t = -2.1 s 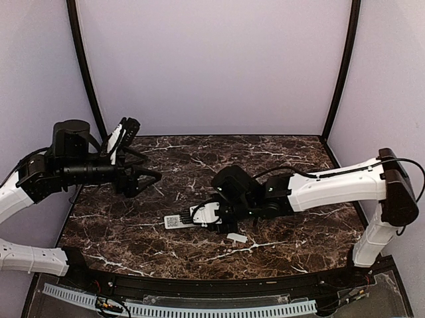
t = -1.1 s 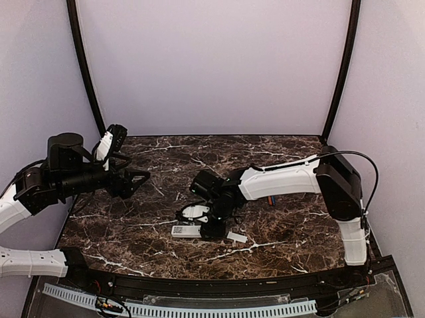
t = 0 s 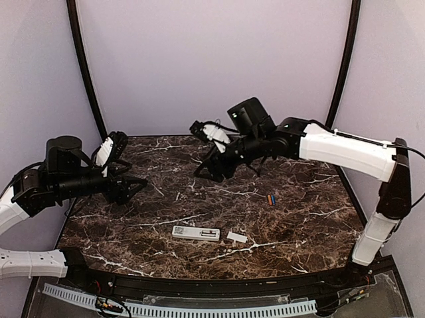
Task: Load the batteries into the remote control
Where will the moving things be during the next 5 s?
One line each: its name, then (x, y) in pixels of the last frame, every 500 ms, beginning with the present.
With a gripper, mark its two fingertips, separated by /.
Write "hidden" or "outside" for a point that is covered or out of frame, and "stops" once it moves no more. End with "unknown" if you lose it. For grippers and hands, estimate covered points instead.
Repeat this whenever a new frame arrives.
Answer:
robot's left gripper: (133, 166)/(147, 182) (131, 177)/(143, 197) (130, 177)/(142, 197) (138, 184)/(148, 205) (149, 177)/(158, 200) (172, 164)/(183, 187) (177, 164)/(188, 187) stops
robot's right gripper: (195, 175)/(204, 161) (264, 178)/(271, 177) (273, 190)/(278, 190) (269, 194)/(273, 193) (266, 191)/(271, 190) (269, 191)/(273, 190) (274, 196)/(277, 196) (275, 201)/(278, 200) (276, 198)/(279, 198) (278, 200)/(282, 199) (281, 200)/(282, 200)

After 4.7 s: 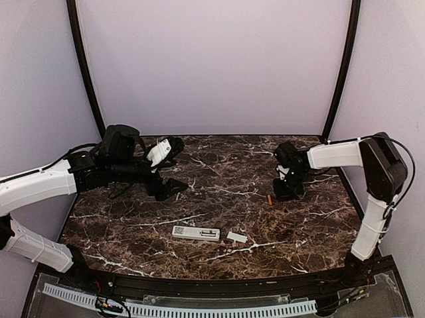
blue battery: hidden hidden (221, 191) hidden (203, 205) (203, 206) hidden hidden hidden (205, 190) (212, 195)
robot's left gripper: (177, 163)/(188, 187) (179, 162)/(186, 187) (195, 183)/(192, 201) (206, 201)/(203, 210) (205, 200)/(203, 208) (203, 202)/(203, 203) (202, 199)/(202, 201) (205, 192)/(205, 194) (205, 191)/(205, 193) (204, 190)/(204, 191) (199, 191)/(201, 216)
robot's right gripper: (280, 200)/(281, 200) (282, 197)/(283, 197) (228, 193)/(228, 193) (205, 206)/(205, 206) (206, 207)/(207, 207) (205, 209)/(205, 209) (199, 203)/(207, 198) (210, 173)/(220, 172) (207, 186)/(213, 186) (208, 189)/(208, 189) (217, 194)/(217, 194)

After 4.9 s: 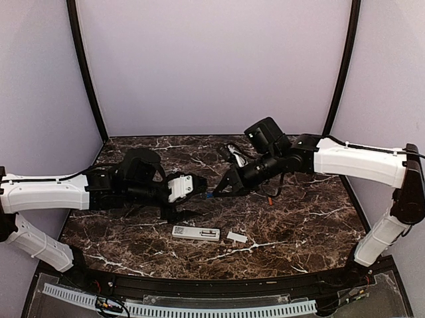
white remote control: (196, 233) (196, 233) (196, 234) (198, 237) (202, 244) (205, 251) (209, 253) (215, 252) (220, 251) stops
blue battery: (211, 194) (227, 201) (231, 203) (234, 204) (234, 215) (234, 227) (236, 230) (239, 226) (241, 223) (243, 222) (245, 221)
robot's left gripper: (200, 189)/(202, 214) (194, 219)/(191, 243) (194, 229)/(192, 242) (195, 235)/(196, 244) (202, 249)/(203, 259) (201, 244)/(204, 262) (200, 245)/(202, 262) (206, 250)/(207, 260) (222, 247)/(225, 259) (223, 241)/(226, 261) (218, 236)/(220, 260)
robot's right gripper: (215, 193)/(215, 193) (230, 200)/(231, 200) (234, 203)/(234, 203) (237, 203)/(238, 203) (244, 209)/(245, 209) (239, 225)/(240, 225) (238, 228)/(239, 228) (242, 225)/(242, 226) (245, 222)/(246, 222) (246, 220)/(247, 220) (248, 217)/(248, 218)

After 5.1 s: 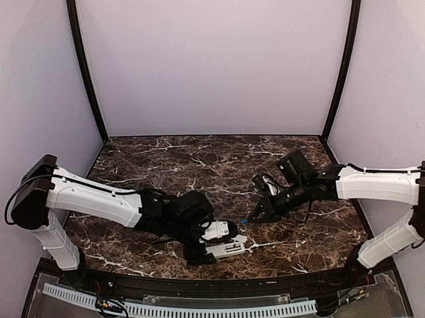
blue battery: (245, 221) (241, 230) (240, 234) (237, 239) (236, 241) (236, 243) (235, 244) (236, 246) stops
robot's left gripper: (213, 239)/(215, 263) (203, 243)/(205, 261) (205, 250)/(206, 261) (206, 251)/(207, 261) stops
robot's right gripper: (249, 220)/(250, 220) (244, 231)/(245, 231) (243, 235)/(244, 235) (240, 239)/(240, 239) (239, 242)/(240, 242) (236, 243)/(236, 243) (238, 243)/(239, 243) (239, 241)/(239, 241) (241, 245)/(242, 245) (240, 247)/(240, 247) (236, 247)/(236, 247)

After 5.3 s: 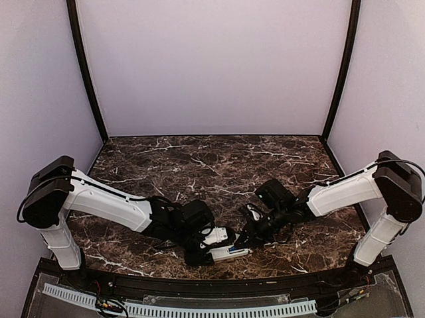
robot's left gripper: (210, 252)/(213, 264) (222, 243)/(225, 254) (231, 240)/(232, 245) (231, 245)/(231, 248) (233, 246)/(233, 250) (234, 246)/(235, 251) (235, 246)/(235, 250) (234, 247)/(234, 250) (234, 253)/(234, 253) stops
robot's right gripper: (236, 247)/(236, 247) (236, 247)/(237, 247) (236, 247)/(236, 247) (236, 247)/(236, 247) (235, 247)/(236, 247) (235, 247)/(236, 247) (235, 246)/(236, 246) (235, 245)/(237, 246) (240, 243)/(243, 244) (243, 242)/(246, 243) (242, 237)/(250, 239)

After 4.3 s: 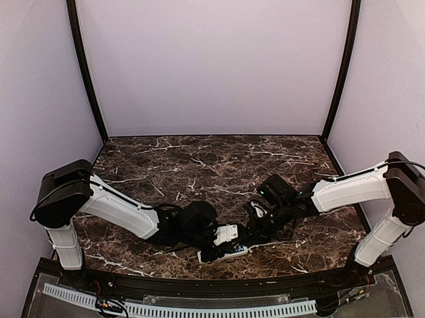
blue battery: (240, 247) (241, 247) (241, 248) (241, 254) (243, 272) (239, 291) (238, 292) hidden hidden hidden hidden
robot's left gripper: (234, 252)/(234, 252) (233, 252)/(233, 252) (233, 252)/(233, 252) (233, 252)/(233, 252) (232, 252)/(232, 252) (232, 248)/(232, 250) (212, 202)/(221, 219) (204, 203)/(215, 219) (204, 203)/(215, 220) (202, 201)/(212, 218) (199, 188)/(204, 208)
robot's right gripper: (240, 243)/(243, 244) (243, 237)/(250, 238) (241, 240)/(247, 242) (242, 243)/(246, 244) (243, 245)/(243, 245) (244, 241)/(247, 241) (236, 268)/(243, 264) (234, 299)/(240, 292) (235, 297)/(239, 292) (238, 292)/(239, 291) (236, 254)/(237, 253)

